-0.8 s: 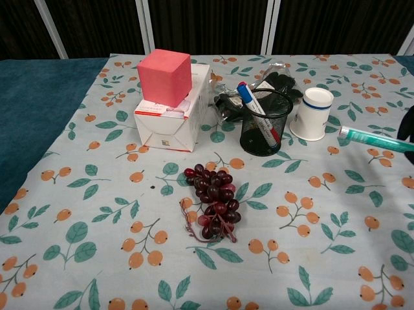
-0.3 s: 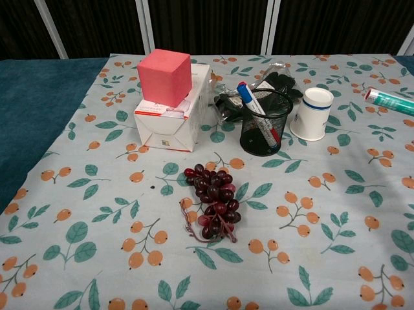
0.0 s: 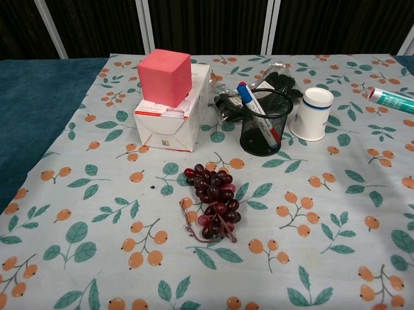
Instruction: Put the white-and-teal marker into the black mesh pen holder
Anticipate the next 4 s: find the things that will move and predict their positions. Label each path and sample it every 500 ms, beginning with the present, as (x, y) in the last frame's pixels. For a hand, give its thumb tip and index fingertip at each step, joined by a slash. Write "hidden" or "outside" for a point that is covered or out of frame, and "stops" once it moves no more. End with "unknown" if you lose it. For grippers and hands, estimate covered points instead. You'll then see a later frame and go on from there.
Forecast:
white-and-teal marker with red cap: (413, 107) (410, 113) (364, 84) (324, 61) (315, 69) (314, 83) (289, 93) (273, 99) (273, 99)
right robot hand: outside outside (360, 84)/(368, 67) (335, 67)/(331, 51) (331, 70)/(315, 55) (332, 80)/(305, 61) (303, 88)/(276, 66) (287, 83)/(258, 57) (342, 83)/(281, 30)

